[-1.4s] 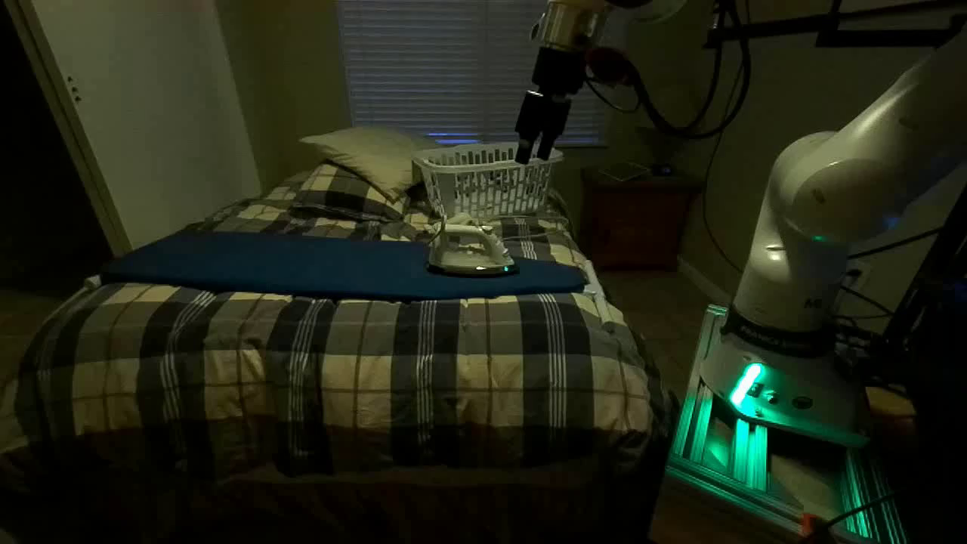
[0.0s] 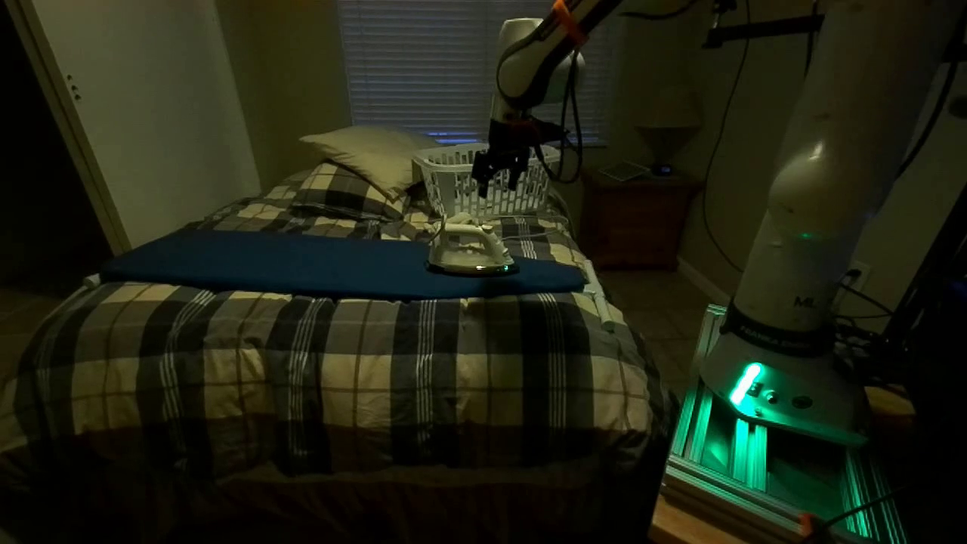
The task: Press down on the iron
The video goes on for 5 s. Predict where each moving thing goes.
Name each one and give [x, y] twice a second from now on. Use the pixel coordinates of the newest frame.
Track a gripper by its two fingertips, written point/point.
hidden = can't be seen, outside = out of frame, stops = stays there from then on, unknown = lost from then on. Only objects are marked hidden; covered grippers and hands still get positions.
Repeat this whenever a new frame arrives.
gripper: [511, 189]/[485, 196] [500, 204]/[479, 210] [488, 216]/[481, 218] [488, 222]/[487, 223] [489, 223]/[488, 224] [489, 225]/[488, 225] [489, 226]/[488, 227] [489, 227]/[488, 228] [487, 224]/[486, 225] [486, 214]/[479, 217] [499, 196]/[478, 203]

